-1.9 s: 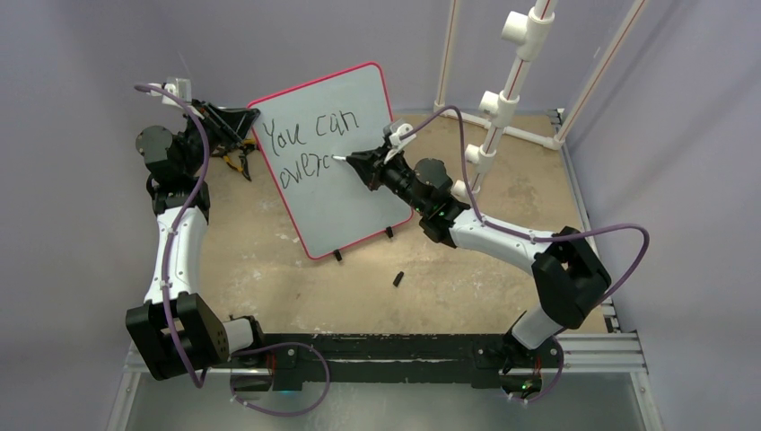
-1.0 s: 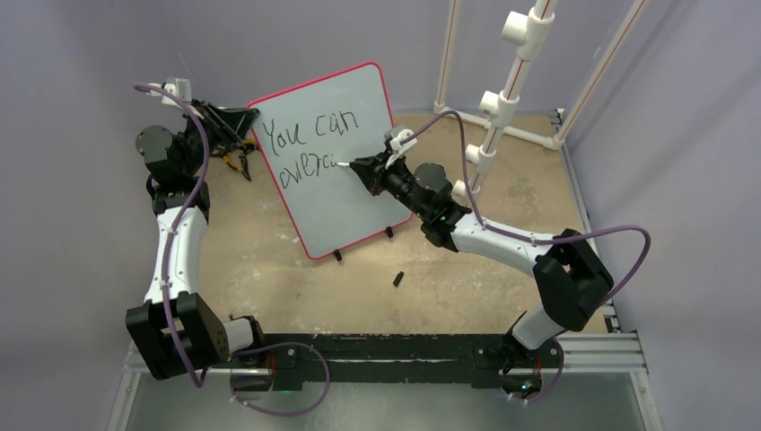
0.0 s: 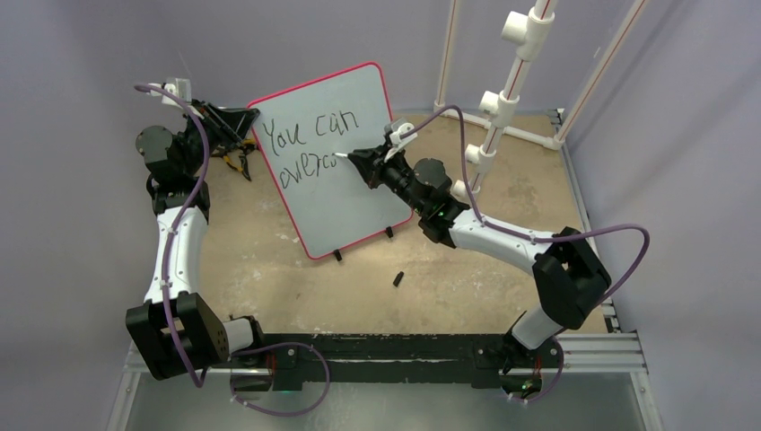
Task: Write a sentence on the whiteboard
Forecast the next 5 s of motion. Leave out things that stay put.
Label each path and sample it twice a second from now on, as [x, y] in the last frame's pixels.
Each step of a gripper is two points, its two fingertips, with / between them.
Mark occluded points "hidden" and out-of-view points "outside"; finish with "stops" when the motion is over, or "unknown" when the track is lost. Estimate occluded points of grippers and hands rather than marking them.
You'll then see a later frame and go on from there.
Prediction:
white marker pen: [350, 156] [352, 162] [354, 160] [356, 159] [357, 160] [359, 163] [361, 161] [363, 159] [366, 163] [362, 155] [363, 153]
robot's right gripper: [351, 152]/[353, 151] [354, 158]/[356, 156] [355, 155]/[356, 154] [356, 150]/[358, 149] [361, 162]/[363, 161] [360, 157]/[362, 156] [358, 152]/[360, 151] [364, 151]/[365, 150] [368, 159]/[370, 158] [363, 151]/[365, 150] [365, 148]/[367, 148]

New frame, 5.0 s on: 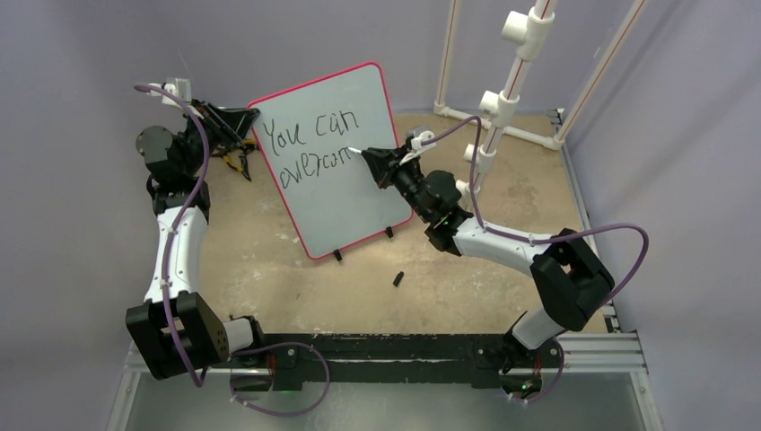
white marker pen: [363, 152] [369, 153] [373, 159] [373, 156] [374, 155] [376, 152] [376, 147] [375, 153] [378, 160] [382, 163] [388, 154]
robot's right gripper: [365, 148]/[367, 148] [371, 147]/[373, 147] [376, 160]/[377, 159] [376, 152]/[377, 151] [376, 151]/[378, 150] [381, 147]/[383, 146] [378, 142]/[380, 142] [377, 149]/[379, 149] [381, 156]/[382, 155] [383, 159]/[385, 158] [391, 150]/[393, 150]

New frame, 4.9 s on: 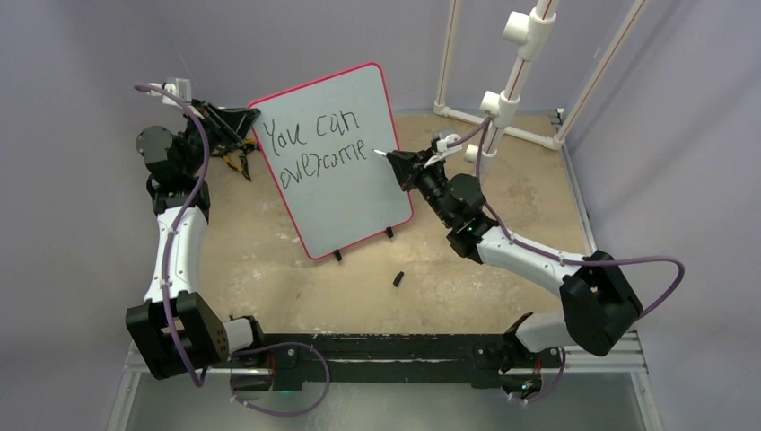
robot's right gripper: [390, 151]/[392, 150] [390, 146]/[391, 145] [392, 143]/[394, 142] [396, 138]/[398, 138] [393, 137]/[394, 137] [391, 138]/[393, 137] [395, 152]/[397, 151] [397, 144]/[399, 143] [392, 131]/[394, 131] [396, 142]/[398, 142] [399, 150]/[401, 149]

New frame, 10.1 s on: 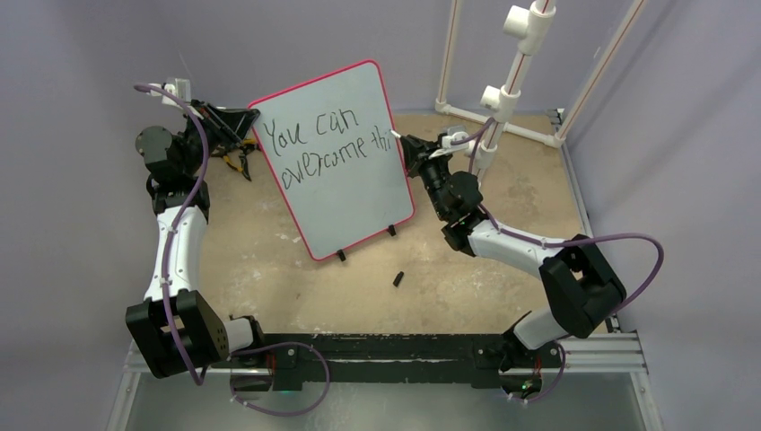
white marker pen: [402, 138] [402, 139] [402, 148] [402, 157] [401, 165] [409, 161] [408, 166] [411, 165] [414, 173] [418, 200] [422, 213]
robot's left gripper: [253, 109]/[256, 110] [253, 109]/[256, 110] [253, 110]/[257, 110] [253, 110]/[256, 110] [252, 110]/[256, 111] [252, 110]/[256, 111] [252, 110]/[256, 111] [252, 110]/[256, 111] [245, 115]/[260, 116] [236, 115]/[265, 116] [265, 129]/[290, 134]
robot's right gripper: [405, 134]/[407, 134] [406, 135]/[408, 135] [404, 144]/[406, 144] [407, 147]/[409, 147] [402, 161]/[404, 160] [411, 157]/[413, 156] [409, 163]/[411, 162] [408, 162]/[410, 162] [412, 168]/[414, 167] [419, 196]/[421, 195] [423, 209]/[425, 208]

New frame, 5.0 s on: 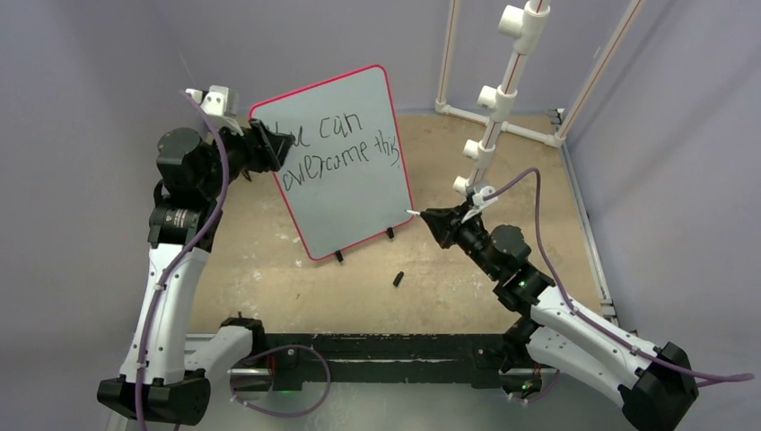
white marker pen: [422, 214] [433, 230] [438, 231] [441, 233] [441, 231] [431, 222] [411, 235] [412, 248] [412, 254] stops
black marker cap: [398, 279] [398, 279] hidden hidden hidden hidden [379, 265] [378, 268] stops
robot's left gripper: [269, 131]/[293, 135] [378, 211]/[392, 222] [394, 284]/[406, 295] [393, 277]/[403, 284] [399, 278]/[403, 280] [384, 266]/[387, 268] [378, 265]/[380, 268] [374, 266]/[375, 269] [377, 271]/[378, 275] stops
robot's right gripper: [423, 210]/[425, 209] [434, 226]/[436, 226] [442, 227]/[443, 227] [441, 227]/[443, 227] [441, 226]/[443, 226] [431, 218]/[433, 218] [409, 229]/[410, 228] [417, 244]/[418, 243] [413, 246]/[414, 245] stops

